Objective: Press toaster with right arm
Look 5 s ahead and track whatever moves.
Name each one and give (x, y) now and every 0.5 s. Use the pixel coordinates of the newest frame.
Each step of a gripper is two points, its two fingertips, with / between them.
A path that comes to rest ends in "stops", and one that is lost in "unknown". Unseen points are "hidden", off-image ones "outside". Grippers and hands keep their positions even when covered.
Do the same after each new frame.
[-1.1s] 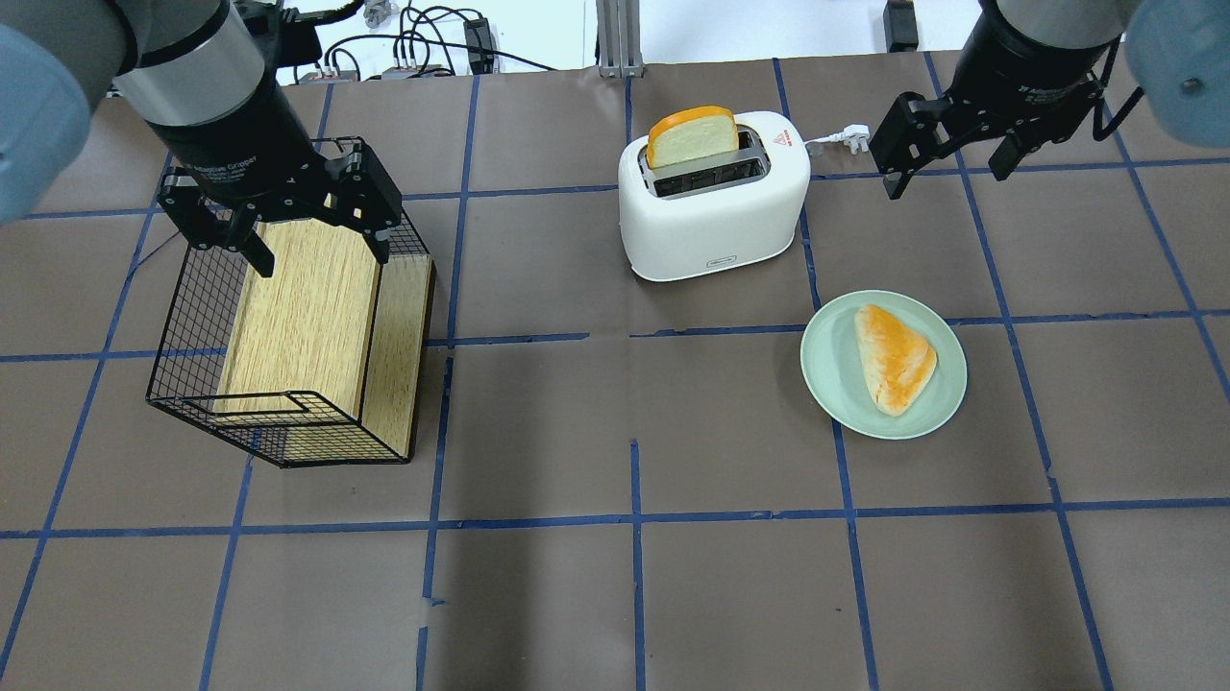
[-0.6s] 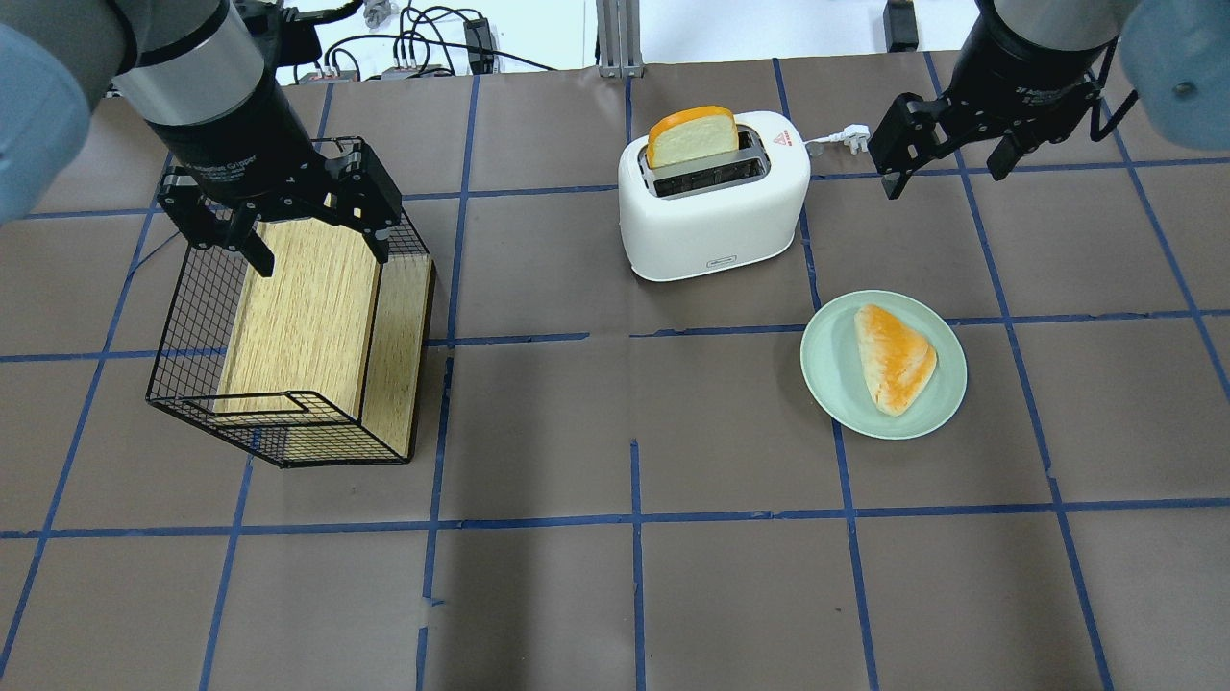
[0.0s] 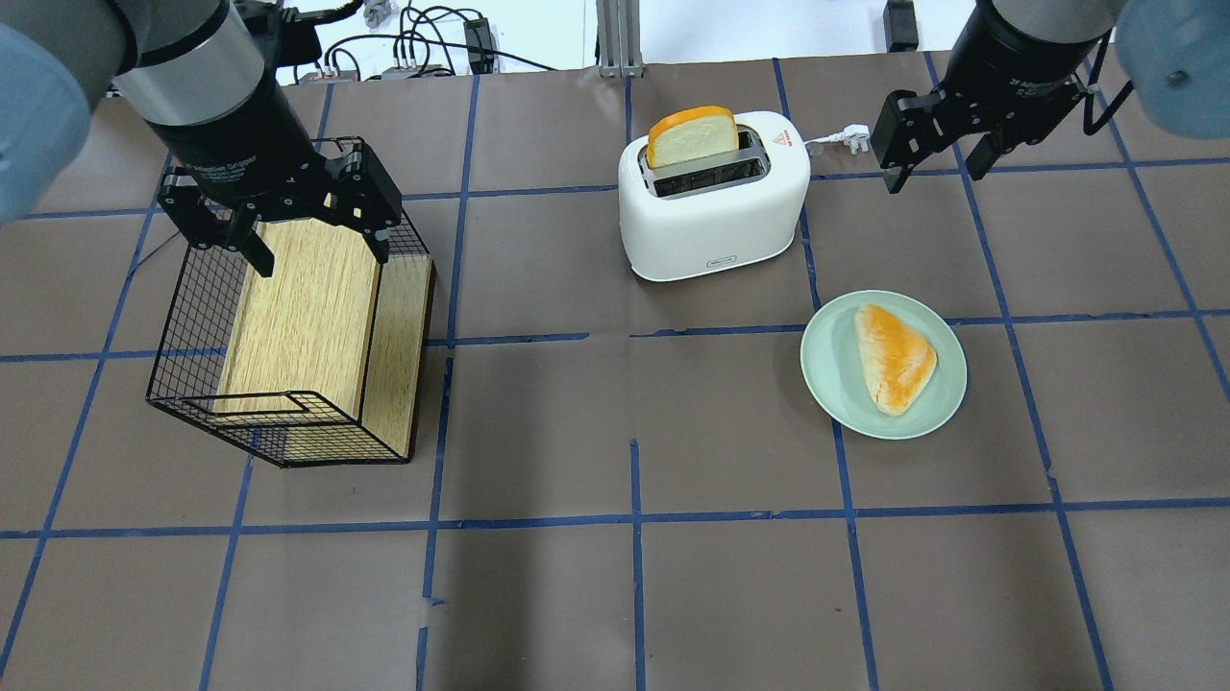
robot's right gripper: (889, 182)/(973, 169) (892, 136)/(904, 135) (852, 110)/(852, 110) (840, 137)/(840, 137) (827, 146)/(827, 146) (823, 143)/(823, 143) (821, 146)/(821, 146) (817, 152)/(817, 153) (813, 166)/(813, 166) stops

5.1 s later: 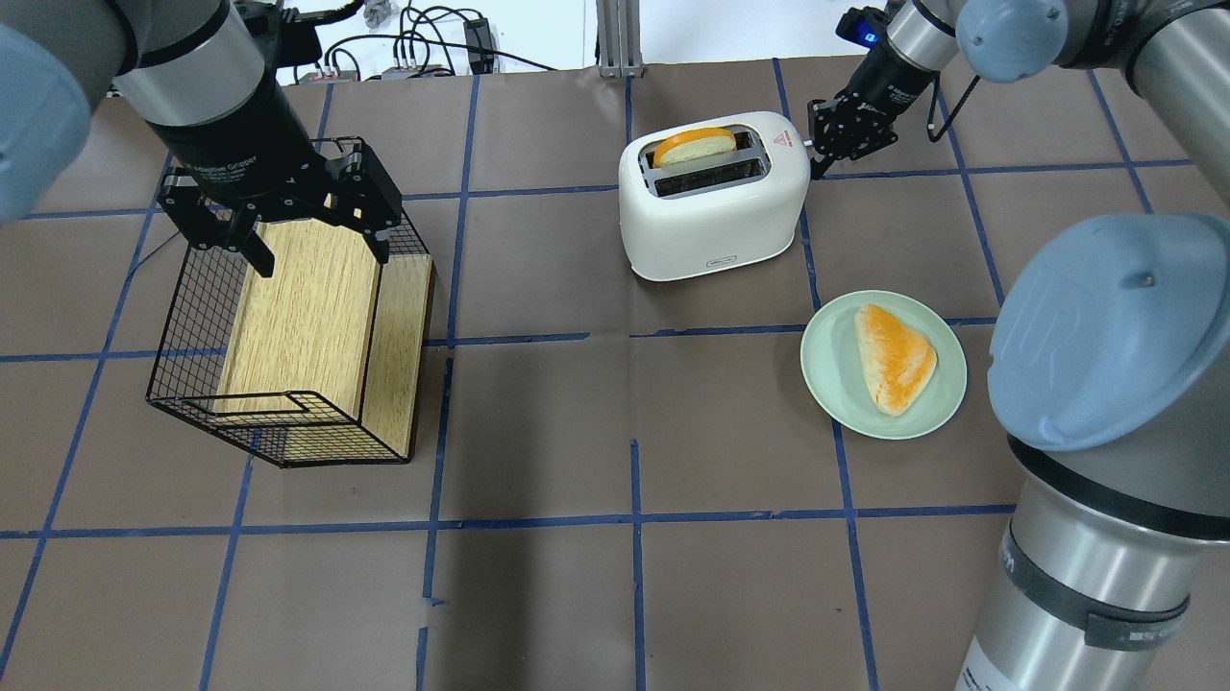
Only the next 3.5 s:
robot's right gripper: (812, 171)/(813, 171) (832, 116)/(864, 111) (824, 94)/(898, 71) (851, 153)/(938, 125) (883, 208)/(977, 178) (891, 227)/(987, 198) stops

